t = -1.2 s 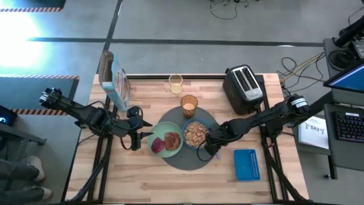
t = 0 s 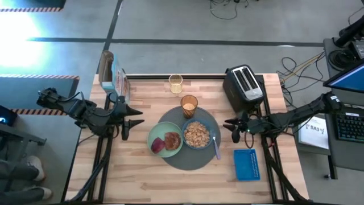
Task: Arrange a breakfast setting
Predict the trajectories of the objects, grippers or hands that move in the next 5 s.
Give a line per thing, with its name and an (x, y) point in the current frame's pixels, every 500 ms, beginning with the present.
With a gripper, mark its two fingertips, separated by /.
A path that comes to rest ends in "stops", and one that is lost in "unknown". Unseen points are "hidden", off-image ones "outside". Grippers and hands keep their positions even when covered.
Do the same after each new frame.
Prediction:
robot's left gripper: (143, 113)/(144, 119) (142, 113)/(143, 119) (141, 112)/(143, 118) (141, 111)/(143, 118) (143, 113)/(145, 119) (154, 122)/(155, 129) (153, 122)/(155, 128) (145, 116)/(146, 122) (141, 113)/(142, 119) (136, 97)/(139, 100) (134, 94)/(138, 97)
robot's right gripper: (223, 126)/(224, 123) (224, 121)/(226, 118) (224, 125)/(225, 122) (224, 125)/(225, 122) (231, 118)/(231, 115) stops

